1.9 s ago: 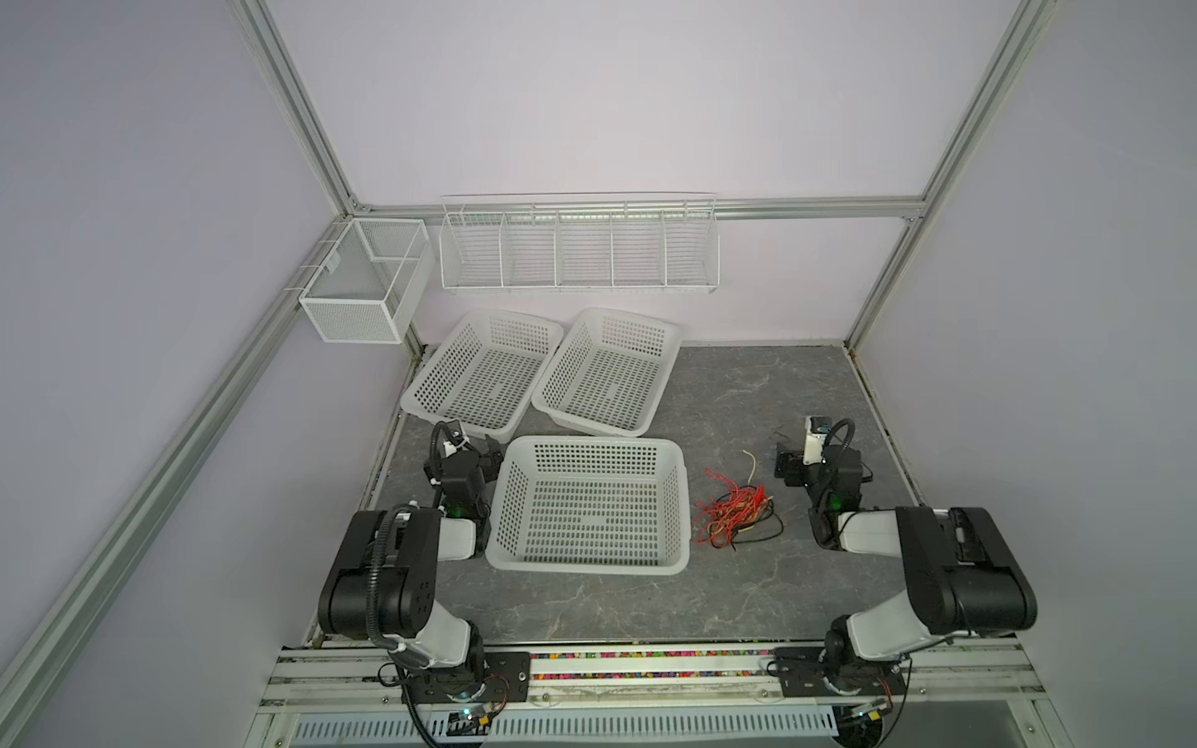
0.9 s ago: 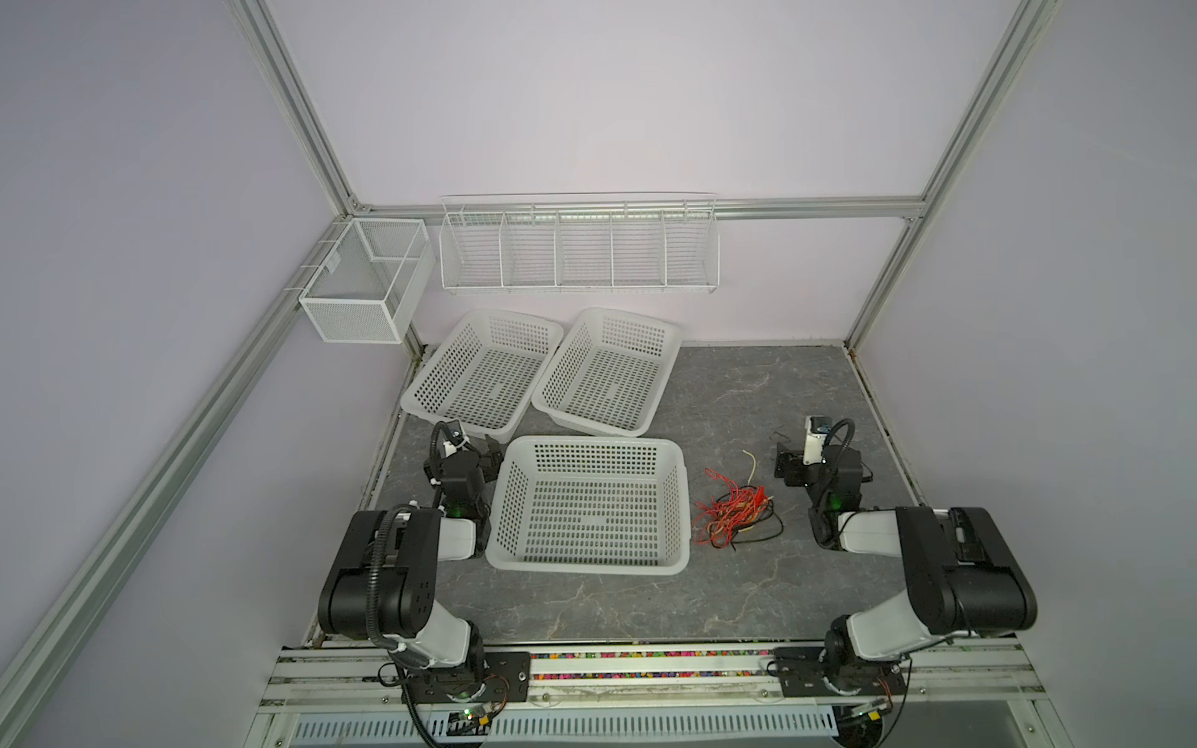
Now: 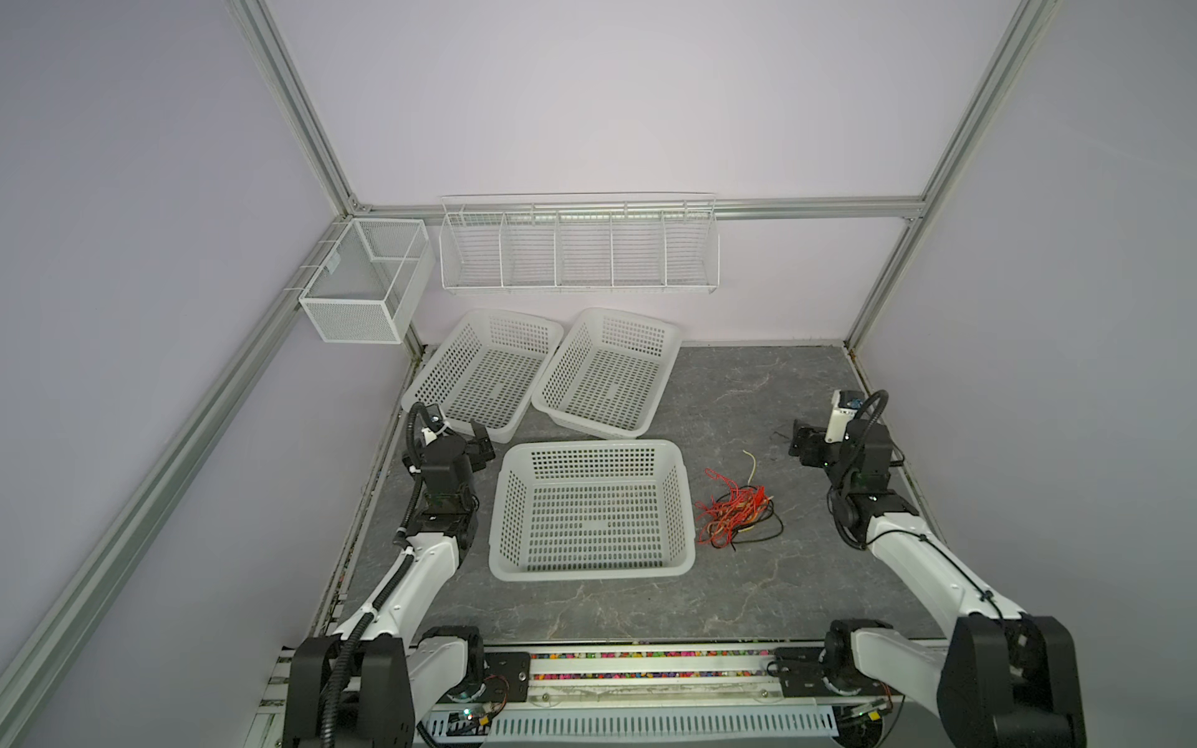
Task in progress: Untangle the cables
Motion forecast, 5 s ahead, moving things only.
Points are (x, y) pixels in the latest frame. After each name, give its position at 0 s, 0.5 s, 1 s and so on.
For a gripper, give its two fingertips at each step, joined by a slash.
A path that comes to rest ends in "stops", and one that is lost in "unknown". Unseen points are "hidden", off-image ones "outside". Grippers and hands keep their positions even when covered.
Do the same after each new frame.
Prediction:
black cable: (752, 520) (752, 520) (752, 520) (752, 520) (752, 527) (742, 493) (731, 476) (733, 481) (729, 492) (724, 506) (733, 499)
short red cable: (737, 505) (737, 505) (737, 506) (737, 507) (735, 511) (726, 473) (718, 452) (718, 461) (722, 455) (725, 444) (719, 438)
long orange-red cable: (735, 512) (735, 512) (735, 513) (735, 515) (733, 518) (730, 483) (723, 465) (721, 474) (720, 471) (719, 466) (739, 481)
yellow cable: (741, 499) (741, 499) (741, 501) (741, 503) (739, 509) (735, 478) (727, 461) (725, 467) (724, 465) (724, 459) (740, 466)
left gripper: (415, 426)/(477, 421) (536, 438)/(578, 438) (593, 449)/(628, 449) (619, 460)/(652, 457) (641, 469)/(673, 464) (658, 459)/(684, 457) (681, 454)/(700, 458) (700, 453)/(713, 458) (714, 443)/(722, 448) (722, 432)/(728, 436) (715, 426)/(720, 430)
right gripper: (795, 423)/(819, 428) (775, 448)/(795, 445) (756, 464)/(774, 462) (737, 476)/(753, 478) (726, 492)/(733, 496) (728, 451)/(734, 453) (721, 423)/(726, 425) (716, 424)/(721, 427) (721, 436)/(729, 437) (727, 454)/(738, 451) (754, 465)/(759, 466)

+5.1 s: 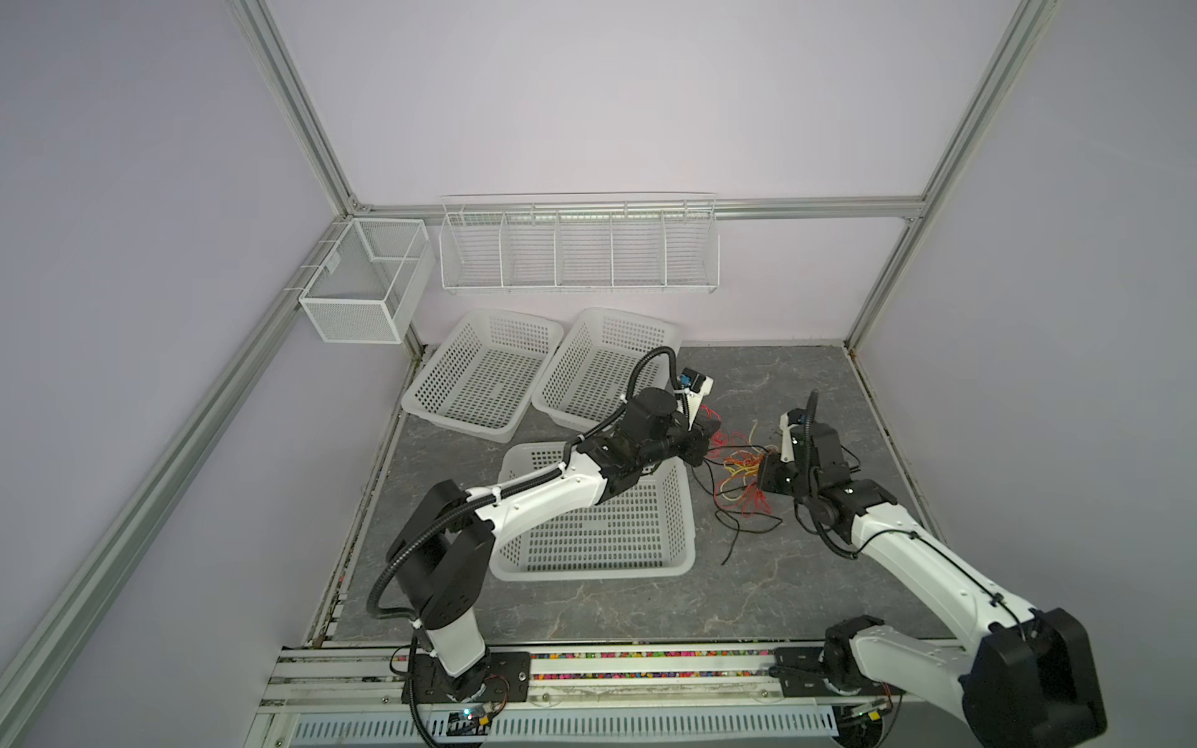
short red cable: (718, 436) (668, 396) (648, 398) (619, 389) hidden (615, 415) hidden (602, 402) stops
long orange-red cable: (744, 484) (763, 501) (768, 501) (772, 497) (780, 480) (780, 477) (776, 477) (769, 488) stops
yellow cable: (744, 467) (771, 482) (779, 497) (783, 498) (791, 492) (785, 492) (774, 490) stops
left gripper: (713, 424)/(718, 428) (670, 385)/(675, 389) (648, 390)/(654, 392) (618, 385)/(625, 387) (621, 383)/(631, 385) (623, 383)/(645, 381) (660, 395)/(686, 391) (698, 436)/(718, 432) (715, 439)/(731, 438) (719, 430)/(731, 432) (725, 428)/(731, 431)
right gripper: (761, 467)/(765, 469) (772, 475)/(776, 477) (777, 473)/(781, 475) (778, 472)/(782, 473) (784, 466)/(788, 468) stops

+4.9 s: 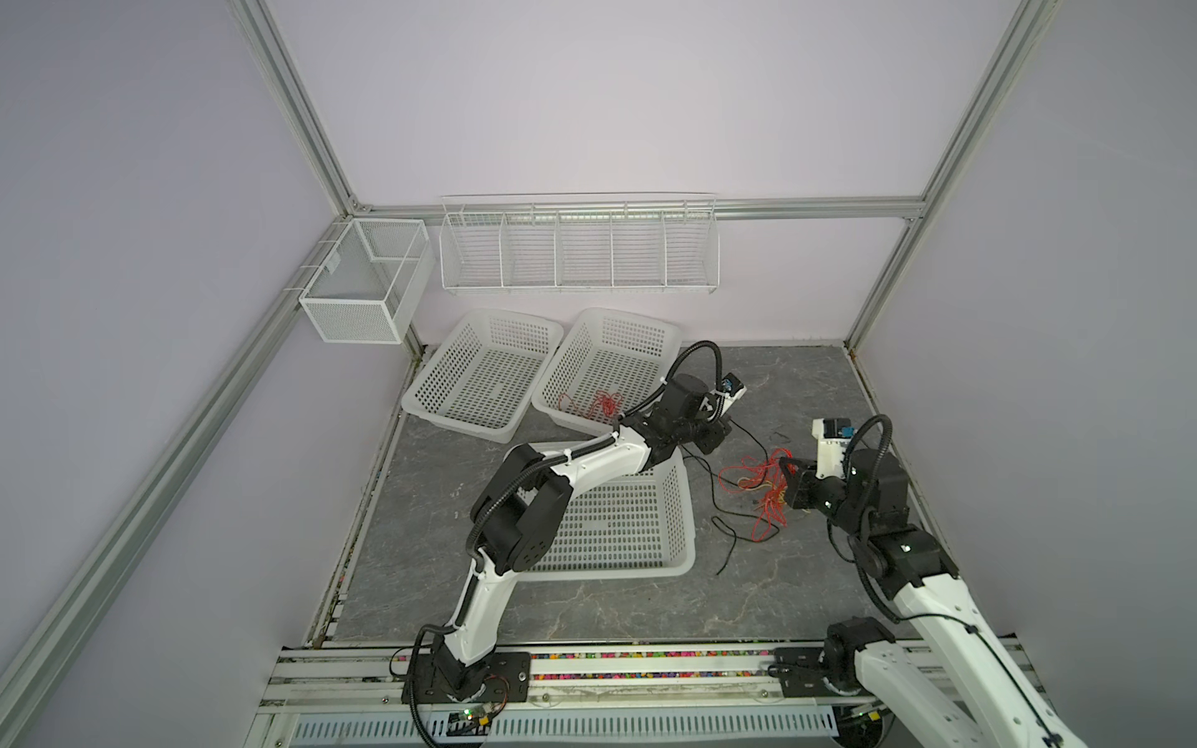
black cable: (731, 490) (730, 510) (731, 520) (731, 520) (731, 518) (731, 514) (731, 494) (731, 502) (731, 511) (731, 506) (728, 485)
long orange-red cable: (769, 484) (773, 486) (779, 507) (784, 526) stops
left gripper: (724, 426)/(729, 430) (730, 433)/(736, 436) (728, 447)/(734, 450) (725, 440)/(730, 442) (713, 434)/(718, 438) (705, 434)/(711, 436) (701, 432)/(707, 434) (692, 445)/(714, 445) (690, 440)/(710, 454) (685, 444)/(704, 459) (669, 446)/(687, 461)
right gripper: (782, 462)/(785, 464) (785, 462)/(789, 464) (784, 472)/(792, 468) (755, 475)/(768, 469) (722, 479)/(733, 473) (724, 467)/(729, 467) (759, 445)/(763, 445) (744, 457)/(748, 457) (727, 465)/(731, 467) (725, 457)/(728, 459) (729, 422)/(733, 424)

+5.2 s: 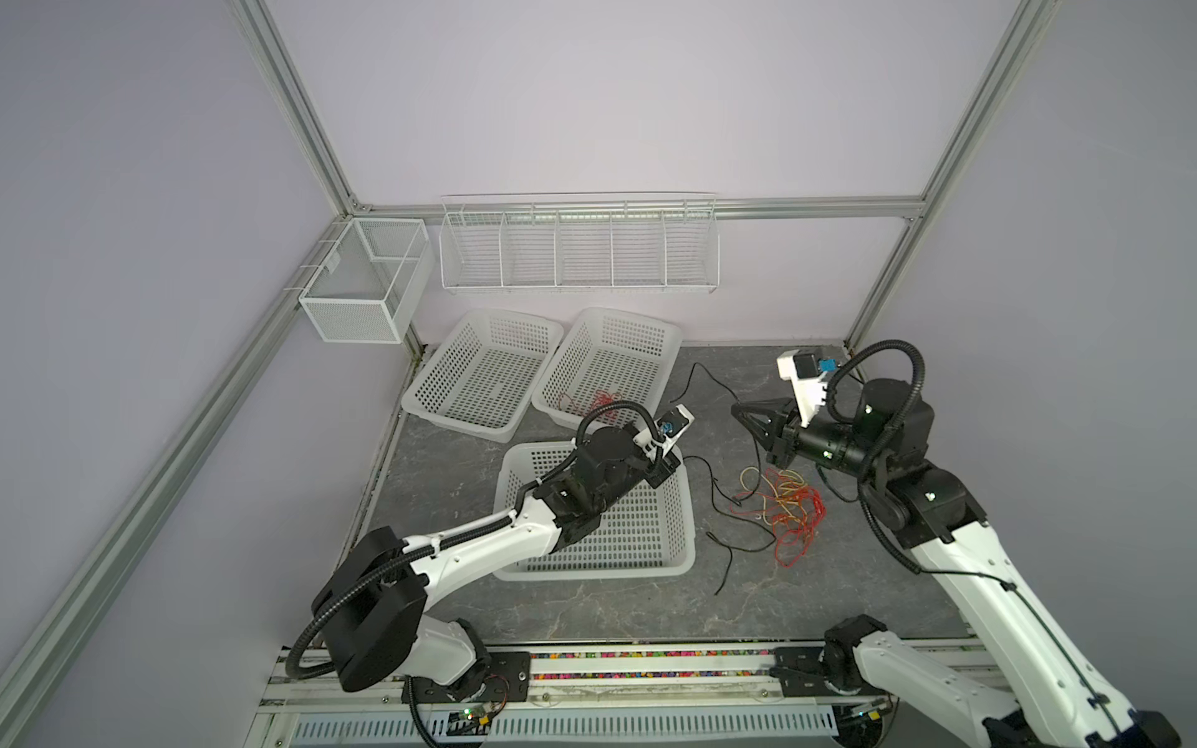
black cable: (728, 477) (704, 470) (677, 465) (684, 505) (683, 517) (683, 516) (683, 516) (681, 515) (673, 510) (667, 496) (655, 481)
left gripper: (662, 447)/(681, 462) (611, 445)/(634, 451) (564, 445)/(591, 441) (557, 445)/(583, 443) (575, 443)/(603, 442) (590, 442)/(620, 440) (600, 443)/(632, 439) (607, 443)/(639, 439) (603, 439)/(632, 436) (586, 431)/(616, 427) (569, 428)/(600, 423)
right gripper: (731, 408)/(735, 410) (677, 381)/(681, 383) (625, 366)/(628, 370) (625, 444)/(628, 446) (623, 461)/(632, 466) (653, 453)/(667, 463) (693, 489)/(707, 499) (711, 533)/(723, 543) (723, 519)/(729, 522) (726, 447)/(731, 449) (681, 398)/(685, 402)

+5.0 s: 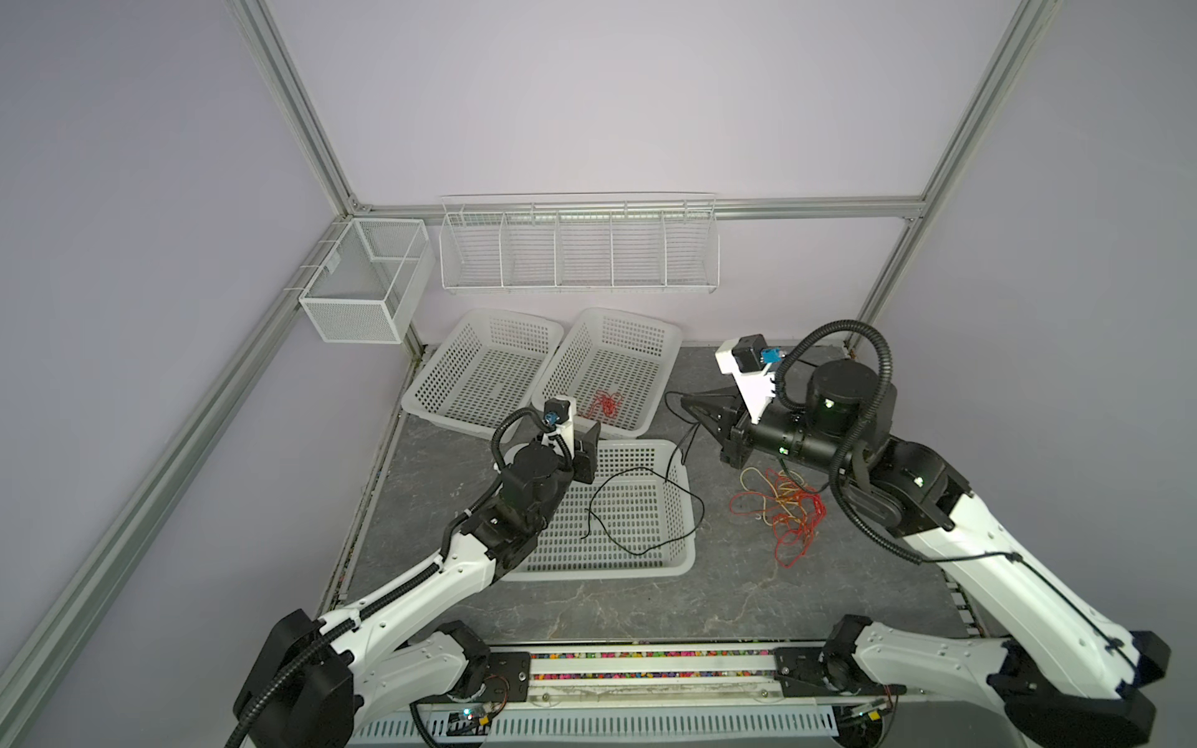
black cable: (655, 481) (647, 479) (644, 494) (653, 518) (653, 518) (653, 518) (652, 516) (651, 514) (651, 510) (652, 500) (636, 497)
left gripper: (569, 428)/(600, 423) (555, 430)/(586, 424) (548, 439)/(580, 432) (552, 451)/(584, 445) (564, 453)/(595, 447) (585, 454)/(617, 447) (593, 455)/(624, 447) (597, 456)/(629, 447) (600, 456)/(631, 446) (596, 452)/(628, 443) (585, 447)/(615, 439)
right gripper: (681, 398)/(685, 402) (627, 384)/(630, 390) (567, 387)/(571, 394) (550, 419)/(560, 424) (660, 441)/(671, 447) (713, 507)/(726, 520) (716, 522)/(727, 533) (707, 524)/(715, 531) (701, 518)/(707, 522) (709, 483)/(715, 487) (669, 453)/(674, 456)

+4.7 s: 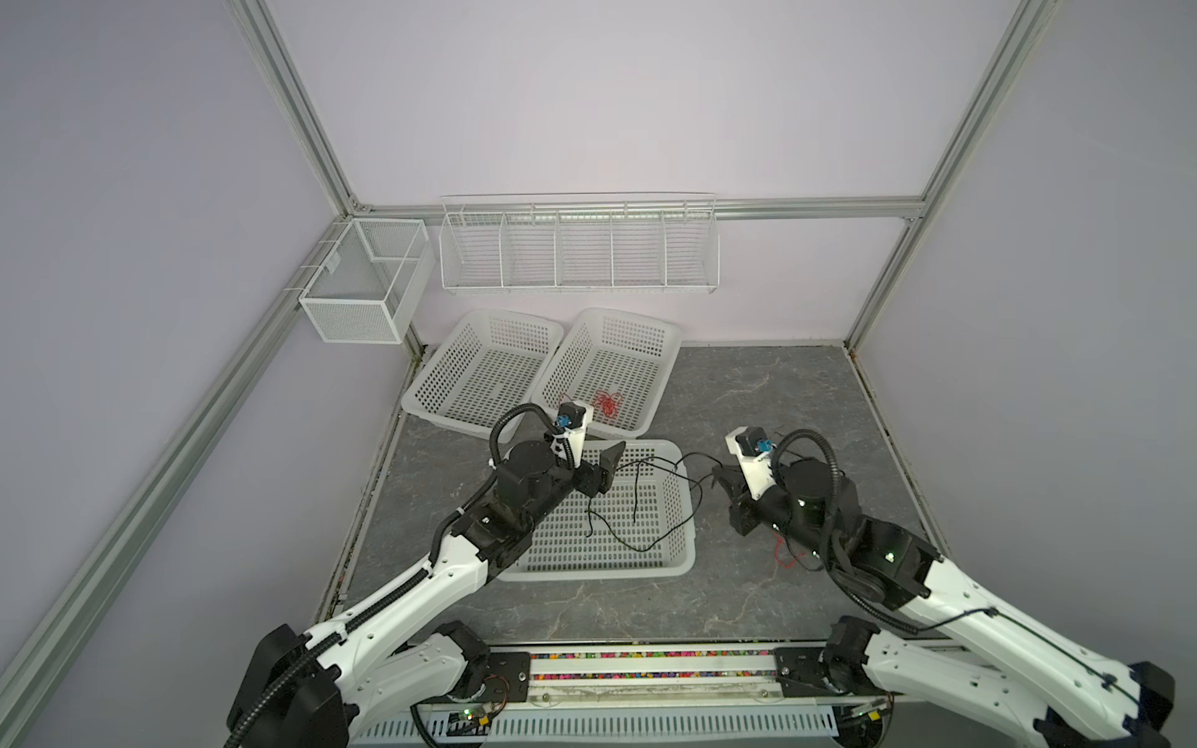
black cable: (653, 496) (625, 497) (606, 512) stops
left gripper: (595, 451)/(627, 441) (578, 445)/(608, 438) (561, 451)/(591, 447) (544, 460)/(574, 460) (524, 456)/(556, 453) (544, 446)/(576, 441) (565, 436)/(597, 428) (587, 429)/(619, 419) (615, 432)/(647, 422) (639, 434)/(671, 425) (646, 434)/(677, 425)
right gripper: (713, 469)/(718, 473) (640, 441)/(645, 445) (584, 443)/(589, 447) (576, 464)/(582, 467) (593, 486)/(602, 496) (626, 468)/(636, 480) (660, 450)/(670, 463) (697, 441)/(708, 456) (748, 469)/(759, 480) (787, 490)/(798, 497) (778, 480)/(787, 487)

